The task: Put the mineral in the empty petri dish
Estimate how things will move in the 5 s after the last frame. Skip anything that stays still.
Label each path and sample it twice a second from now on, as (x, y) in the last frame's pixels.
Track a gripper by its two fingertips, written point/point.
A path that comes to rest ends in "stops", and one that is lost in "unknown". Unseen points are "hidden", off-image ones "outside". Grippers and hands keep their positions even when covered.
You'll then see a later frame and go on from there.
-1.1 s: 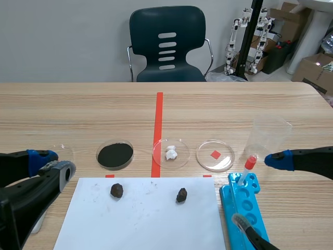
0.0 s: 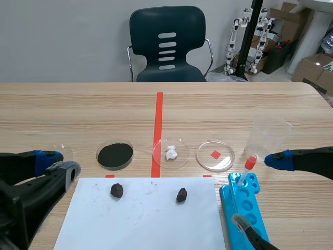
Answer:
robot's left gripper: (64, 161)/(71, 166) (94, 159)/(100, 162) (77, 138)/(83, 138) (62, 144)/(68, 144) (53, 150)/(58, 150) (49, 155)/(54, 154) (48, 155)/(55, 154) (44, 146)/(74, 144) (39, 145)/(75, 144) stops

